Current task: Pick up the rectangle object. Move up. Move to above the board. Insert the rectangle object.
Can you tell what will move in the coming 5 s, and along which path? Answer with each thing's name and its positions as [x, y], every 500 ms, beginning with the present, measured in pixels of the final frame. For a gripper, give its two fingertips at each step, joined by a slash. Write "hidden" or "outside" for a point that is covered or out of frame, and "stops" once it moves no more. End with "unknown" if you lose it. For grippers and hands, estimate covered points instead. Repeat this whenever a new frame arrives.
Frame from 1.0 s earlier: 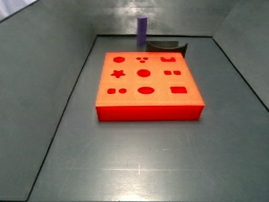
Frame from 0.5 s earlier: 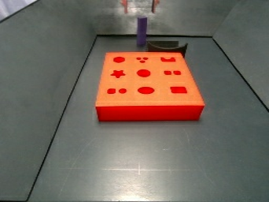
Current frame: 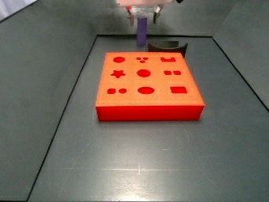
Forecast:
purple rectangular block: [142, 31] [142, 31] [143, 30] [144, 26] [144, 18] [143, 9] [141, 1] hidden hidden hidden hidden
gripper: [154, 24]/[134, 26] [149, 26]/[138, 27] [149, 25]/[139, 25] [149, 23]/[140, 24] [150, 12]/[140, 13] [149, 1]/[139, 1] outside outside outside outside outside

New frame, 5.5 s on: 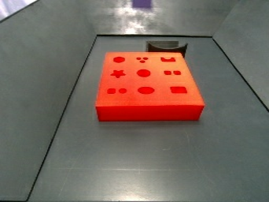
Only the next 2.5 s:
purple rectangular block: [142, 1] [159, 18] [175, 35] [188, 53] [188, 67] [183, 69]
gripper: outside [178, 3]/[156, 2] [191, 30]/[170, 29] [199, 50]/[181, 50] [197, 65]/[179, 65] [196, 68]/[178, 69]

